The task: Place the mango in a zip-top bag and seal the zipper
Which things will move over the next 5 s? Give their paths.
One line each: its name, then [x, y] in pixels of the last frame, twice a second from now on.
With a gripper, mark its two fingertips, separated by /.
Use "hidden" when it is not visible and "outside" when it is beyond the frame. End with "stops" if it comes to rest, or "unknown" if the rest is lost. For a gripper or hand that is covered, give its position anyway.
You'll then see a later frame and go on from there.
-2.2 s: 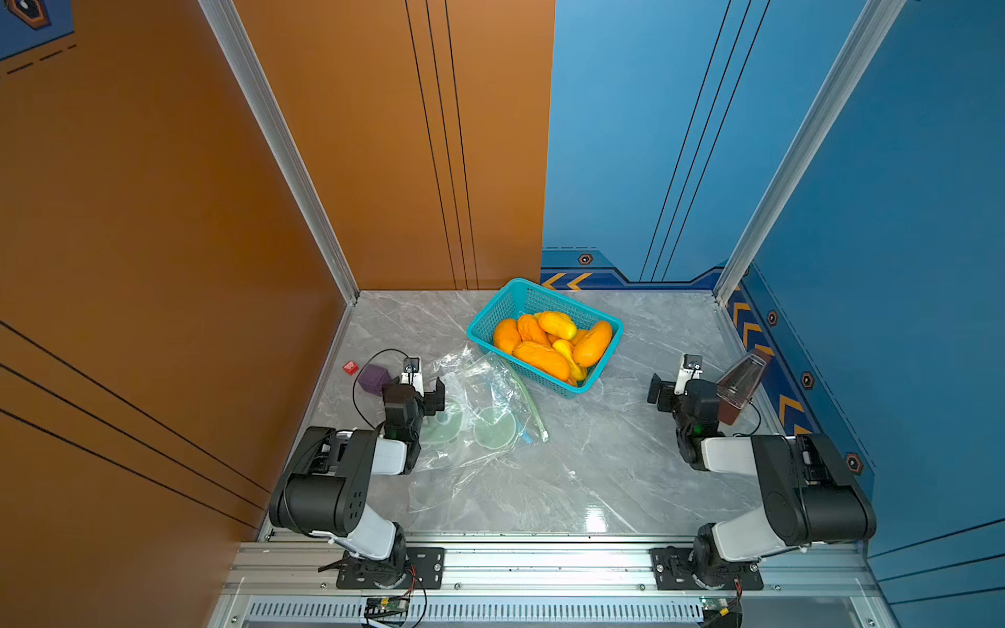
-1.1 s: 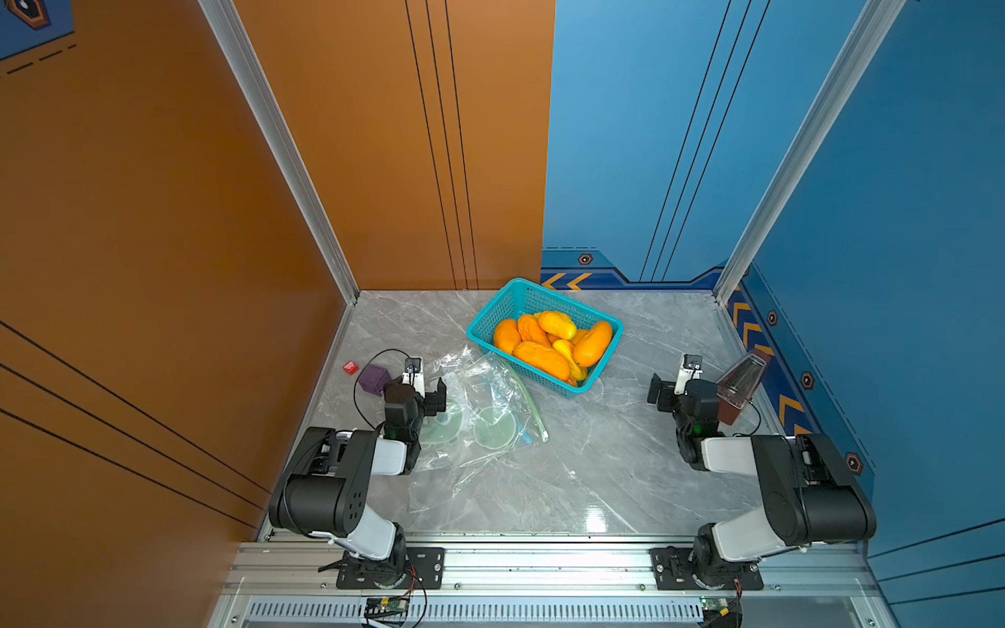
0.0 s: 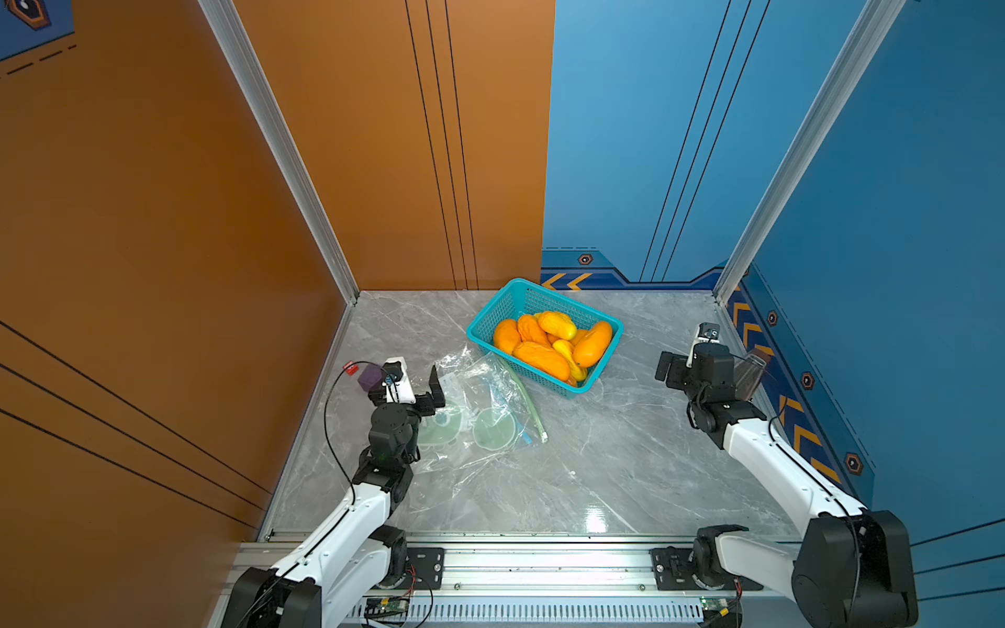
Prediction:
robot's left gripper: [393, 372]/[435, 368] [454, 379]/[492, 375] [467, 396]/[505, 391] [490, 402]/[526, 398] [452, 410]/[483, 401] [440, 415]/[470, 403] [436, 414]/[467, 401] [437, 414]/[468, 399] [441, 414]/[471, 400] [440, 414]/[471, 399] [459, 398]/[493, 380]
robot's right gripper: [664, 355]/[706, 364] [630, 368]/[672, 373] [581, 398]/[617, 396] [569, 404]/[597, 402] [536, 423]/[552, 421] [518, 407]/[535, 403] [522, 402]/[528, 401] [518, 399]/[527, 396] [507, 403]/[522, 398] [514, 398]/[514, 397] [504, 402]/[504, 402]

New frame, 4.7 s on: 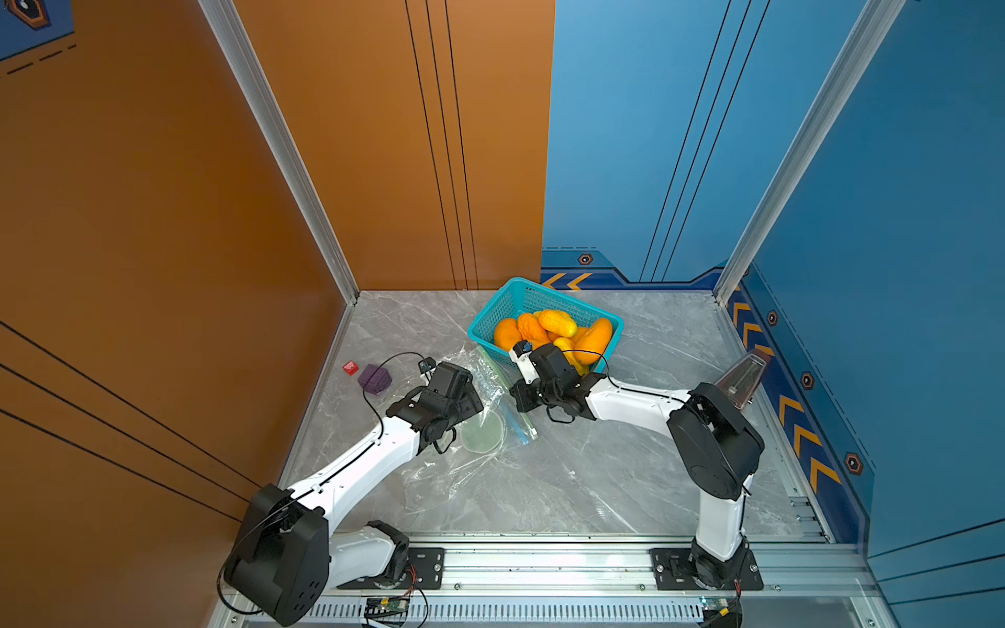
clear zip-top bag with green print: [465, 410] [454, 419] [454, 419] [457, 417] [461, 415] [467, 412] [473, 403] [485, 380] [483, 377] stops
robot's left gripper: [444, 411]/[474, 396] [462, 400]/[493, 382] [468, 394]/[498, 377] [484, 384]/[484, 384] [490, 376]/[491, 376] [498, 374]/[498, 374] [497, 365]/[498, 365] [463, 362]/[476, 358] [472, 372]/[513, 363] [478, 377]/[506, 364] [450, 367]/[484, 346]
robot's right gripper: [510, 392]/[511, 392] [501, 402]/[502, 402] [501, 401]/[501, 400] [500, 401]/[501, 401] [506, 373]/[526, 366] [502, 389]/[525, 382] [500, 387]/[514, 384] [519, 364]/[519, 364] [507, 362]/[508, 362] [504, 365]/[505, 365] [511, 357]/[511, 357]

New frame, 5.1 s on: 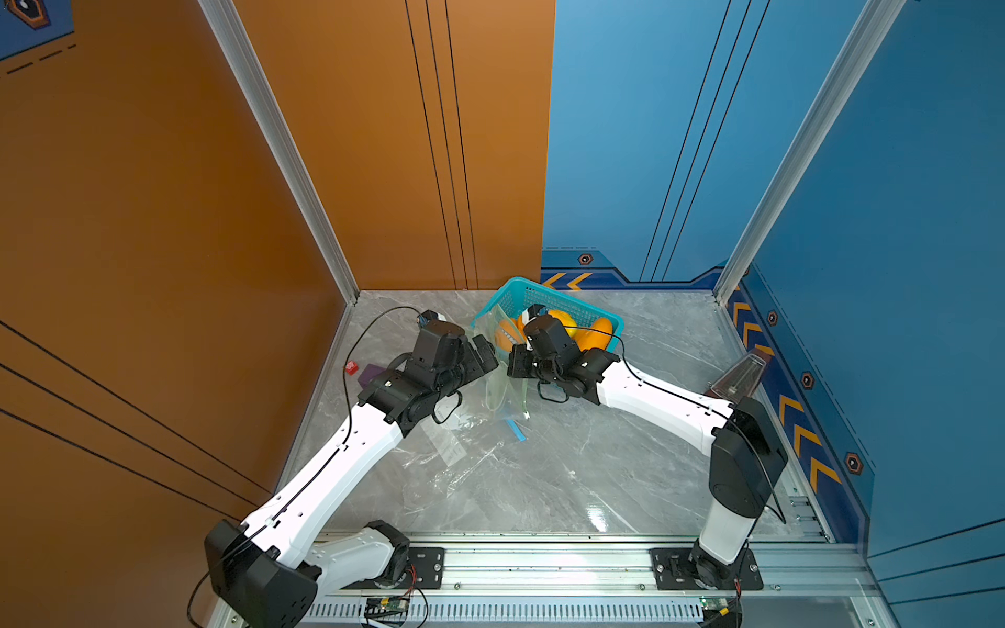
clear zip-top bag with green print: [480, 371] [482, 372] [490, 367] [496, 371] [501, 375] [498, 376] [493, 376] stops
robot's left gripper: [457, 367]/[494, 348] [474, 364]/[508, 351] [487, 366]/[487, 366] [480, 372]/[480, 372] [482, 373]/[482, 373] [485, 363]/[485, 363] [476, 365]/[476, 365] stops
robot's right gripper: [511, 357]/[511, 357] [511, 355]/[512, 355] [534, 350]/[534, 350] [534, 361]/[548, 362] [559, 333]/[588, 338] [550, 328]/[585, 333] [528, 342]/[563, 342] [583, 321]/[617, 329] [580, 329]/[610, 336] [577, 336]/[606, 343] [580, 338]/[604, 343]

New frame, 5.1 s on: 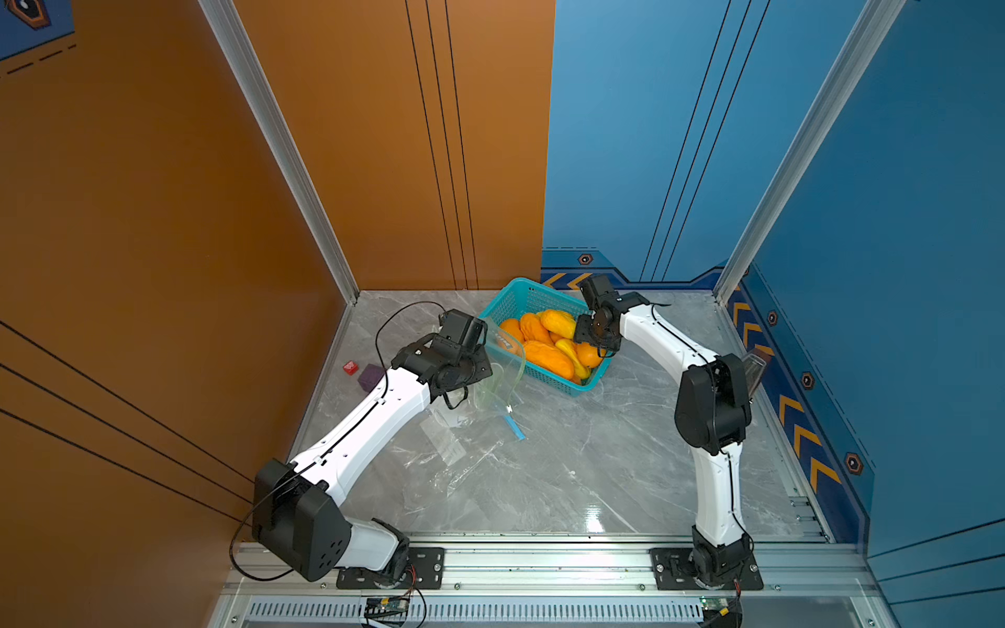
clear zip-top bag with green print: [485, 377] [485, 377] [486, 377] [487, 377] [498, 382] [515, 389] [521, 388] [514, 387] [510, 390] stops
large orange mango: [592, 344] [592, 320] [569, 332] [542, 359] [528, 385] [534, 378] [540, 374] [517, 389] [483, 408] [478, 409] [475, 408]
robot's left gripper: [476, 367]/[476, 367] [479, 368]/[479, 368] [481, 368]/[481, 367] [486, 367]/[486, 367] [499, 372]/[500, 372] [517, 384]/[517, 384] [529, 385]/[529, 385] [519, 376]/[520, 376] [512, 380]/[513, 380] [505, 380]/[505, 380] [503, 377]/[503, 377]
robot's right gripper: [580, 338]/[604, 343] [580, 316]/[605, 321] [542, 336]/[568, 337] [526, 360]/[550, 360] [514, 384]/[538, 383] [519, 376]/[544, 377] [525, 368]/[552, 368] [524, 373]/[560, 371] [538, 366]/[576, 362] [599, 323]/[636, 330] [569, 314]/[600, 313]

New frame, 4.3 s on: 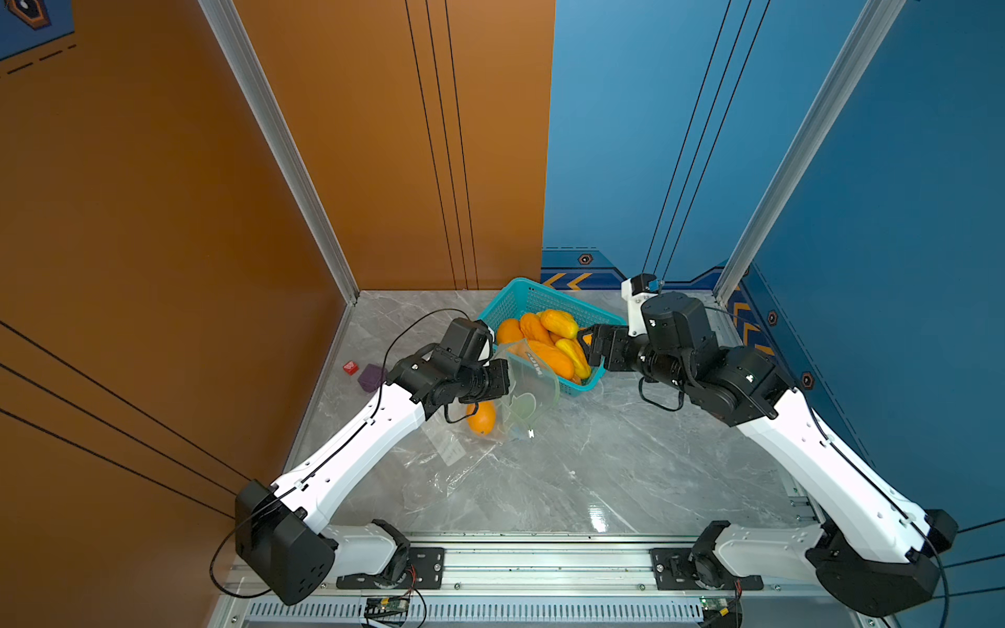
yellow mango: [557, 322] [557, 322] [557, 322] [557, 322] [556, 316] [568, 299] [546, 334] [520, 369] [512, 363] [495, 392] [492, 394]
robot's right gripper: [580, 335]/[619, 337] [573, 322]/[608, 324] [556, 323]/[583, 319] [548, 331]/[573, 326] [550, 325]/[565, 322] [567, 309]/[584, 307] [544, 365]/[562, 361] [516, 387]/[534, 381] [513, 377]/[531, 372] [511, 375]/[539, 368] [582, 332]/[610, 332]

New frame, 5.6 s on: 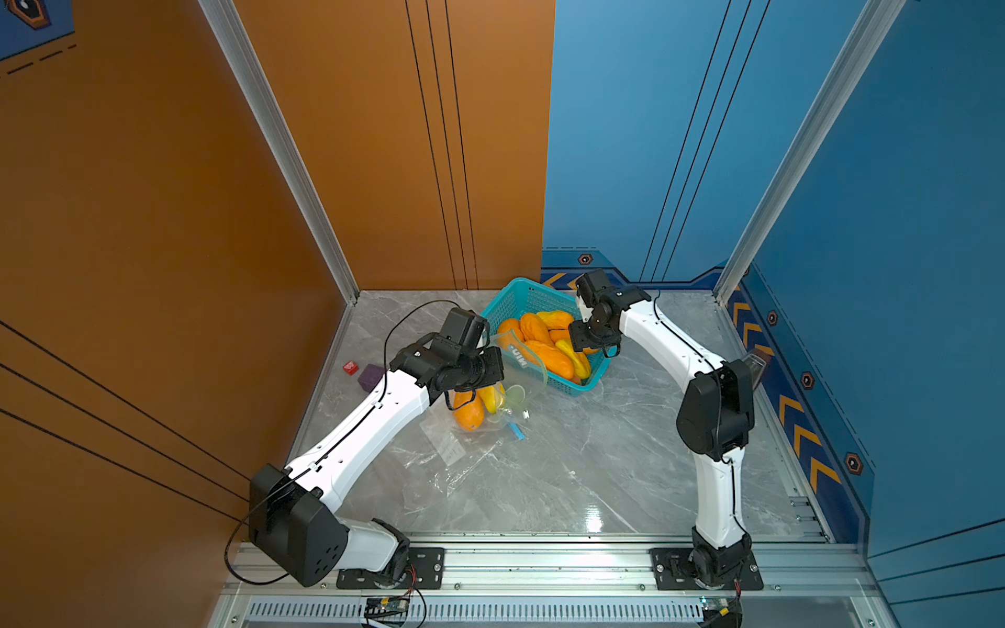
small yellow-orange mango: [554, 320] [554, 320] [554, 315] [552, 313] [551, 312] [551, 312] [551, 312] hidden hidden [565, 297] [523, 347]
robot's right gripper: [574, 346]/[597, 341] [562, 350]/[586, 345] [565, 352]/[586, 347] [561, 352]/[581, 346] [560, 349]/[578, 344] [552, 321]/[575, 320] [543, 315]/[569, 319] [543, 305]/[561, 311] [547, 306]/[560, 310] [567, 285]/[583, 287] [523, 337]/[540, 333]

